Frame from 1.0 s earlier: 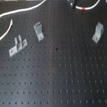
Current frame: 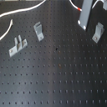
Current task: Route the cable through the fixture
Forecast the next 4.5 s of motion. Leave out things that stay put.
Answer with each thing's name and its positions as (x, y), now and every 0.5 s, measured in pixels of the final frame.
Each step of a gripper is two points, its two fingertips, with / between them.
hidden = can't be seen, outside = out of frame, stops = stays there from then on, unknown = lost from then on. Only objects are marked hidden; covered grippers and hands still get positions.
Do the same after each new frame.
white cable: (75, 7) (75, 6) (76, 6) (76, 7) (76, 7) (76, 7) (76, 7) (77, 8) (76, 8) (75, 8)
robot gripper: (105, 10)/(105, 8) (103, 12)/(105, 10) (99, 11)/(101, 10) (93, 13)/(95, 12) (93, 13)/(95, 12) (95, 13)/(97, 12) (92, 14)/(94, 13) (90, 17)/(92, 16) (86, 19)/(88, 17) (82, 20)/(84, 18)

